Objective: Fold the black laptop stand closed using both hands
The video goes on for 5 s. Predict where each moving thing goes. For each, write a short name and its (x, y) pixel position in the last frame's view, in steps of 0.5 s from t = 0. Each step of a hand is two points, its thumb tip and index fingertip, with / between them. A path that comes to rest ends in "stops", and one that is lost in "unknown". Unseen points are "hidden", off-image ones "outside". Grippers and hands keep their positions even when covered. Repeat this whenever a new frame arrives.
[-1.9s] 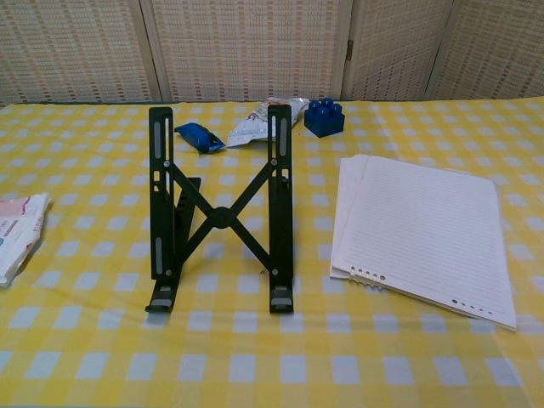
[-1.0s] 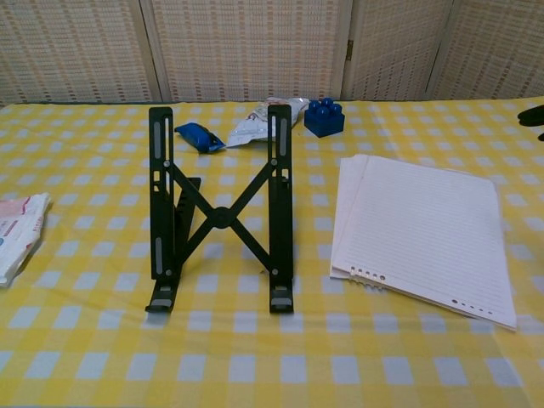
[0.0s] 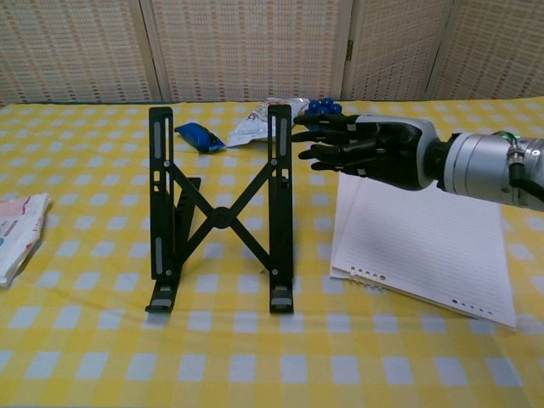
black laptop stand: (221, 212) (214, 215) (206, 224) (201, 237) (200, 243) (197, 246) (196, 255) (198, 261) stops
left robot hand: outside outside (0, 208)/(25, 116) (26, 250)/(68, 153) (54, 293)/(114, 191) (59, 296)/(118, 194) (62, 298)/(119, 197) (67, 304)/(124, 205) (81, 321)/(136, 225) (119, 339)/(163, 256) (128, 313)/(145, 265)
right robot hand: (311, 150)/(293, 121) (274, 153)/(256, 124) (269, 166)/(230, 127) (280, 190)/(221, 138) (272, 211)/(212, 158) (255, 221)/(209, 181) (264, 223)/(223, 198) (270, 227)/(226, 199) (272, 204)/(221, 162) (299, 158)/(244, 116) (310, 162)/(253, 120)

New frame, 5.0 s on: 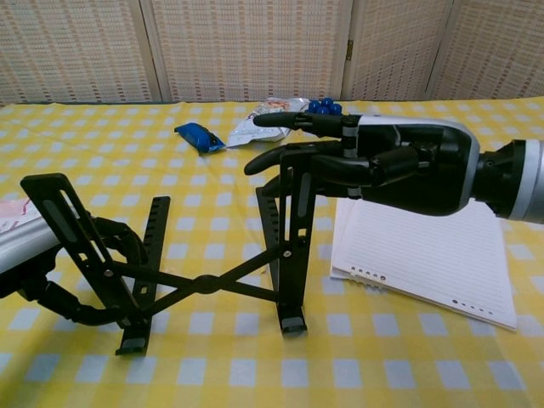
black laptop stand: (199, 262) (199, 263) (198, 263) (200, 260) (199, 254) (204, 243) (216, 257) stops
left robot hand: (128, 313)/(145, 265) (122, 309)/(138, 275) (119, 306)/(134, 275) (121, 302)/(136, 272) (116, 289)/(137, 260) (82, 261)/(120, 205) (54, 220)/(93, 161) (95, 222)/(136, 151) (151, 234)/(199, 161) (160, 227)/(207, 157) (146, 230)/(191, 161)
right robot hand: (310, 162)/(253, 120) (304, 172)/(249, 127) (303, 178)/(250, 133) (309, 183)/(255, 137) (311, 191)/(261, 139) (286, 179)/(252, 127) (306, 122)/(298, 78) (354, 114)/(326, 37) (354, 191)/(304, 105) (340, 234)/(282, 136) (334, 242)/(275, 143)

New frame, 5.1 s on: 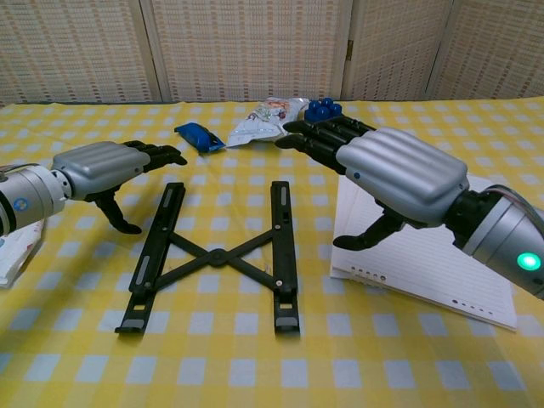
black laptop stand: (216, 257) (222, 258) (224, 258) (222, 260) (219, 263) (217, 266) (215, 270) (215, 273) (215, 277) stops
left robot hand: (142, 231)/(187, 162) (156, 235)/(200, 167) (157, 236)/(199, 167) (157, 237)/(199, 169) (161, 242)/(202, 175) (165, 247)/(206, 182) (171, 253)/(211, 185) (169, 249)/(208, 177) (134, 226)/(171, 151) (111, 214)/(146, 139) (101, 213)/(132, 139)
right robot hand: (333, 242)/(275, 143) (325, 256)/(270, 161) (311, 267)/(259, 178) (303, 275)/(250, 189) (291, 282)/(236, 193) (277, 283)/(224, 191) (264, 283)/(212, 188) (258, 284)/(203, 189) (264, 295)/(188, 210) (271, 315)/(171, 260) (264, 305)/(161, 274)

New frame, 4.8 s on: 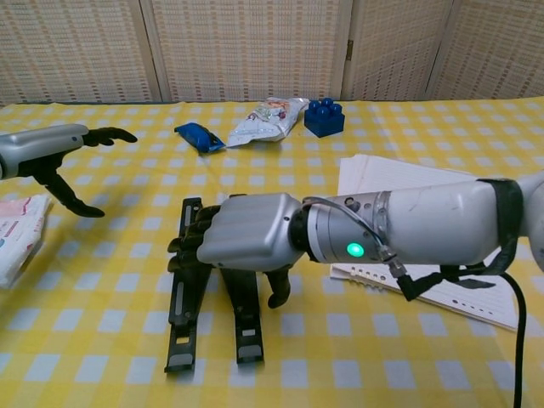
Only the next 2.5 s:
black laptop stand: (215, 277) (208, 277) (203, 276) (202, 274) (206, 266) (207, 272)
left robot hand: (105, 214)/(137, 140) (95, 212)/(126, 138) (89, 211)/(120, 137) (90, 211)/(120, 136) (93, 207)/(122, 133) (77, 196)/(109, 118)
right robot hand: (270, 304)/(168, 268) (255, 307)/(150, 282) (242, 309)/(150, 291) (232, 305)/(165, 290) (230, 297)/(178, 283) (241, 264)/(165, 220)

